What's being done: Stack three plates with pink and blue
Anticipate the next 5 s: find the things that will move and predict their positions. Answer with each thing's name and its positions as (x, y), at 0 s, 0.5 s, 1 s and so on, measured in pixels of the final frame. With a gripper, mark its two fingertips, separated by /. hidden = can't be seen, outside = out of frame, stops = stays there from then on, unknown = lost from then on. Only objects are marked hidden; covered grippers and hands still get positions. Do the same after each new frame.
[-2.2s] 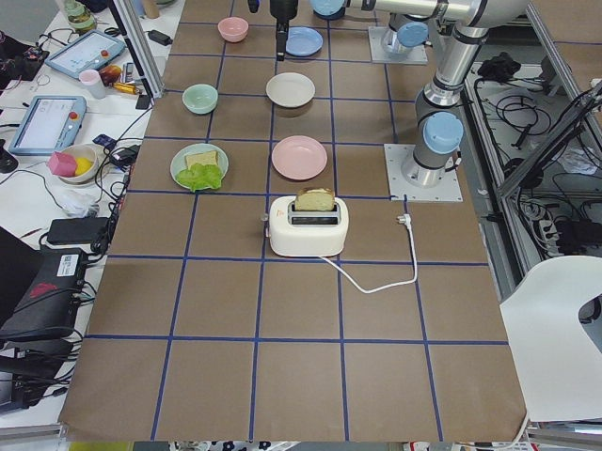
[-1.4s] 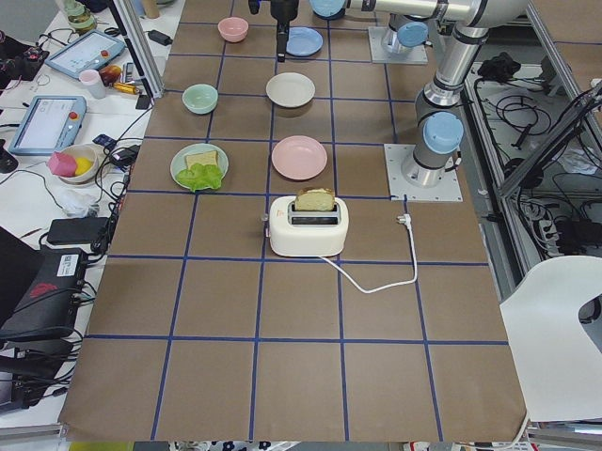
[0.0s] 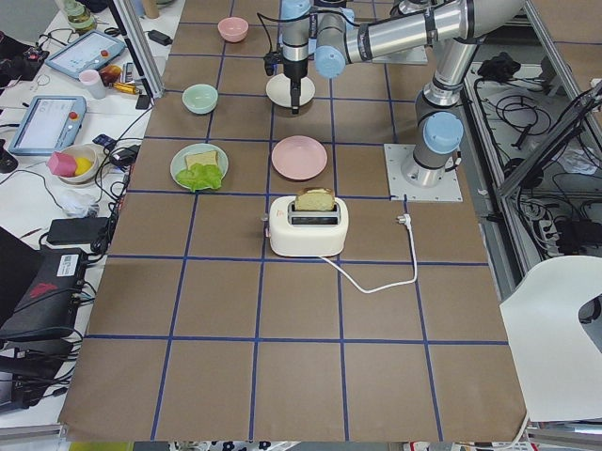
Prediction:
robot's left gripper: (295, 114)/(296, 99) (301, 121)/(300, 106) (306, 126)/(305, 112) (306, 131)/(305, 120) (304, 134)/(303, 125) (301, 137)/(300, 129) (298, 139)/(298, 132) (298, 140)/(298, 135) (299, 141)/(299, 137) (298, 140)/(298, 139) (297, 143)/(297, 142)
robot's right gripper: outside (300, 2)/outside (303, 14)/(304, 5) (300, 24)/(300, 16) (299, 29)/(300, 21) (299, 34)/(299, 26) (300, 35)/(301, 28) (305, 31)/(305, 29) (304, 25)/(304, 25) (302, 17)/(302, 17) (302, 26)/(303, 25)

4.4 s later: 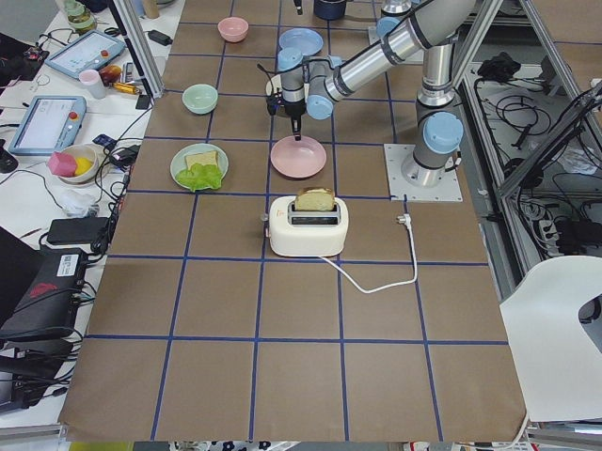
pink plate: (298, 157) (294, 157) (290, 151) (286, 130) (281, 110) (277, 92) (277, 83) (281, 82) (284, 84) stops
blue plate: (301, 42) (301, 42) (301, 42) (299, 42) (298, 41) (297, 39) (293, 31) stops
robot's left gripper: (298, 140)/(298, 139) (298, 143)/(298, 142) (292, 133)/(293, 133) (286, 111)/(286, 111) (283, 94)/(283, 94) (281, 77)/(281, 76) (283, 69)/(283, 69) (288, 70)/(288, 70) (290, 72)/(290, 72) stops
robot's right gripper: (302, 17)/(302, 17) (303, 23)/(303, 22) (303, 30)/(304, 28) (302, 33)/(303, 32) (302, 33)/(303, 33) (299, 27)/(300, 27) (296, 17)/(296, 17) stops

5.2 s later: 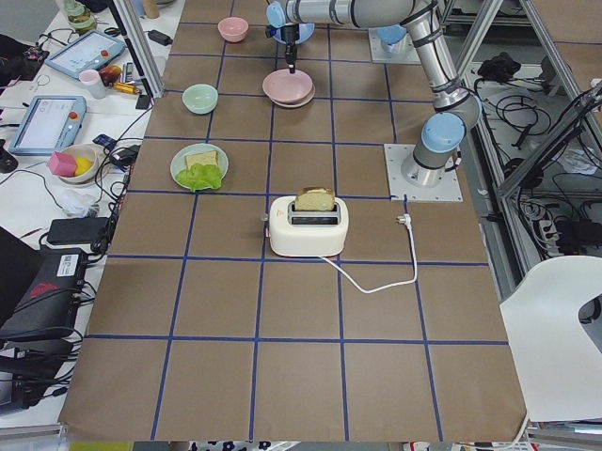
blue plate: (293, 28) (293, 28) (293, 28) (294, 29) (294, 30) (293, 39) (291, 53) (291, 65) (291, 77) (289, 85) (290, 86)
robot's left gripper: (293, 74)/(293, 74) (293, 75)/(293, 75) (293, 74)/(295, 71) (292, 65)/(295, 59) (282, 52)/(285, 45) (264, 46)/(268, 37) (252, 53)/(259, 42) (246, 60)/(253, 46) (243, 62)/(251, 46) (245, 56)/(252, 40) (248, 55)/(255, 38)
robot's right gripper: (296, 15)/(296, 14) (296, 14)/(296, 14) (296, 14)/(296, 14) (296, 15)/(297, 14) (297, 16)/(297, 15) (297, 26)/(297, 25) (298, 41)/(298, 40) (299, 53)/(299, 53) (297, 61)/(297, 61) (292, 64)/(293, 63) (274, 45)/(280, 36)

